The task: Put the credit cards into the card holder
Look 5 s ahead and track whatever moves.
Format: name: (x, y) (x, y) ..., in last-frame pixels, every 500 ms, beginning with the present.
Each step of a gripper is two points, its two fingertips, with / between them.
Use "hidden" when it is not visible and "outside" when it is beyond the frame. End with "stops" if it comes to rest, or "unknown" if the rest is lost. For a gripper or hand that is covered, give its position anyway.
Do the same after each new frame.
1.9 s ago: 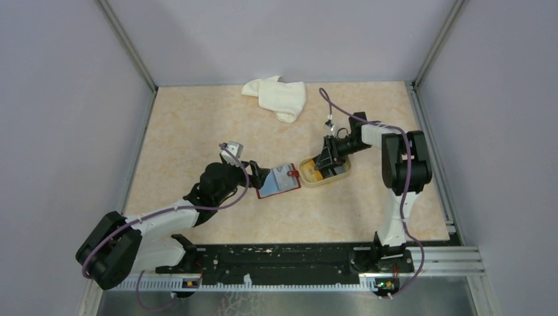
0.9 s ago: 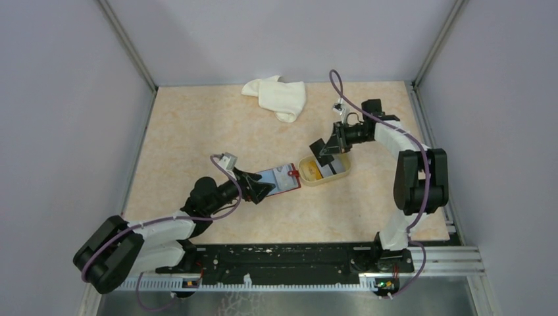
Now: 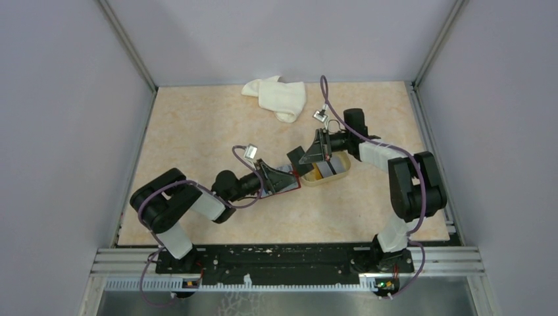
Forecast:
black credit card: (299, 161) (297, 161) (296, 169) (294, 177) (292, 185) (288, 177) (284, 171) (282, 174) stops
robot's left gripper: (294, 175)/(297, 177) (300, 170)/(300, 170) (295, 183)/(295, 183) (292, 191)/(292, 191) (289, 192)/(289, 192) (264, 186)/(269, 188) (265, 185)/(266, 185) (263, 186)/(263, 186) (261, 182)/(261, 182) stops
robot's right gripper: (298, 162)/(298, 162) (296, 164)/(296, 164) (299, 166)/(299, 163) (294, 178)/(294, 176) (291, 180)/(291, 180) (290, 178)/(290, 178) (283, 162)/(283, 162) (284, 167)/(284, 167) stops

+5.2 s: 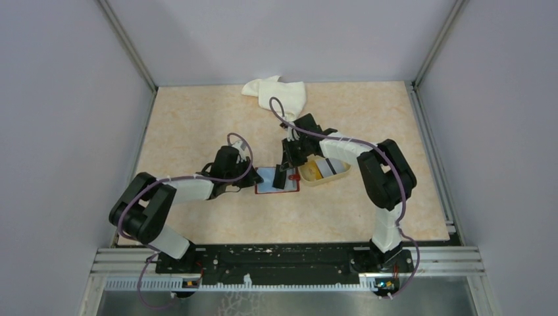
black credit card: (280, 177) (279, 179) (278, 180) (276, 180) (275, 180) (274, 180) (274, 179) (272, 179) (271, 178) stops
robot's left gripper: (261, 179)/(261, 179) (261, 179)/(261, 179) (262, 180)/(262, 180) (262, 180)/(262, 180) (262, 180)/(262, 180) (270, 183)/(272, 182) (286, 180)/(289, 180) (286, 178)/(288, 178) (283, 176)/(285, 176) (278, 176)/(280, 175) (276, 176)/(278, 176)

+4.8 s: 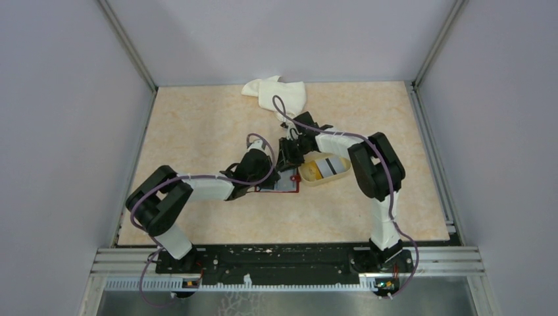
beige oval tray: (324, 169) (324, 169) (324, 169) (324, 169) (327, 167) (345, 163) stops
gold credit card: (312, 171) (312, 171) (312, 171) (312, 171) (316, 169) (334, 163) stops
robot's left gripper: (276, 176)/(278, 176) (277, 174)/(280, 174) (258, 177)/(273, 180) (248, 184)/(262, 186) (246, 186)/(259, 185) (249, 187)/(262, 186) (255, 183)/(265, 182) (257, 181)/(266, 180) stops
robot's right gripper: (276, 170)/(281, 170) (281, 160)/(285, 160) (286, 150)/(289, 144) (289, 178)/(290, 175) (298, 170)/(298, 170) (317, 161)/(317, 160) (286, 174)/(286, 173) (290, 179)/(290, 179) stops

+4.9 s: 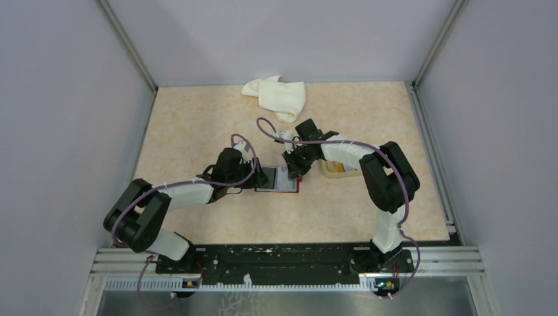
black credit card: (268, 178) (268, 178) (270, 177) (272, 176) (272, 175) (274, 175) (276, 175) (277, 175) (280, 176) (282, 177) (284, 177)
robot's left gripper: (257, 180)/(268, 179) (258, 180)/(269, 180) (262, 181)/(270, 180) (267, 180)/(274, 179) (268, 178)/(275, 178) (270, 178)/(274, 177) (272, 178)/(274, 178) (274, 178)/(277, 178) stops
robot's right gripper: (289, 179)/(290, 178) (289, 178)/(290, 178) (289, 180)/(289, 180) (288, 181)/(289, 181) (287, 183)/(289, 182) (283, 181)/(286, 177) (282, 177)/(286, 176) (280, 177)/(285, 176) (279, 171)/(286, 172) (278, 167)/(285, 169) (278, 166)/(285, 168)

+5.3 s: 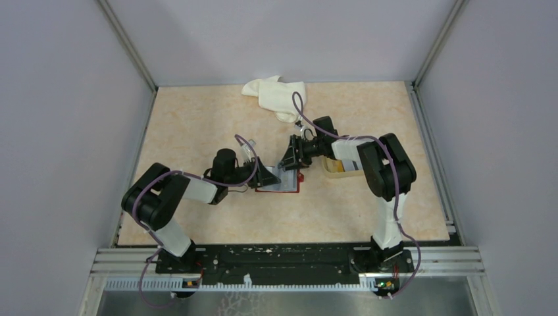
robot's left gripper: (277, 181)/(280, 180) (276, 181)/(280, 181) (270, 180)/(275, 179) (258, 181)/(263, 181) (264, 181)/(267, 181) (278, 182)/(281, 182) (280, 185)/(284, 185) (265, 178)/(274, 183) (246, 170)/(262, 177) stops
robot's right gripper: (279, 166)/(285, 168) (280, 166)/(286, 168) (280, 167)/(286, 168) (280, 167)/(286, 168) (284, 166)/(291, 165) (292, 158)/(294, 153) (289, 177)/(289, 177) (294, 173)/(295, 173) (328, 148)/(337, 142) (335, 160)/(344, 156) (335, 163)/(344, 161)

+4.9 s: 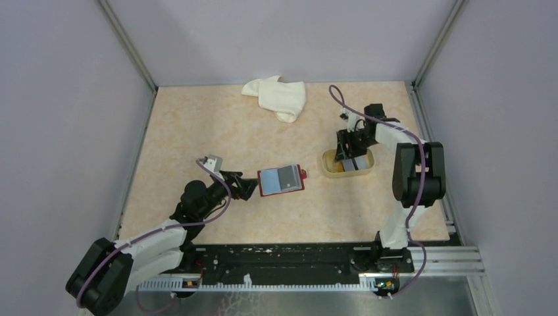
beige oval tray: (348, 162) (346, 162) (339, 166) stops
gold credit card: (336, 163) (333, 163) (327, 167) (324, 169) (324, 169) (328, 167) (333, 164) (335, 163) (333, 160) (329, 155) (325, 150)
robot's left gripper: (243, 173)/(259, 179) (243, 173)/(259, 179) (243, 174)/(259, 180) (243, 176)/(259, 181) (244, 176)/(260, 181) (244, 176)/(260, 180) (244, 176)/(260, 181) (244, 176)/(260, 181) (245, 176)/(261, 181) (263, 174)/(270, 177) (285, 170)/(289, 165)
robot's right gripper: (336, 161)/(345, 158) (332, 162)/(339, 161) (324, 163)/(328, 163) (321, 162)/(323, 163) (316, 172)/(320, 172) (323, 171)/(323, 171) (332, 163)/(333, 164) (331, 166)/(333, 167) (331, 162)/(331, 162) (329, 154)/(329, 154) (322, 153)/(322, 153)

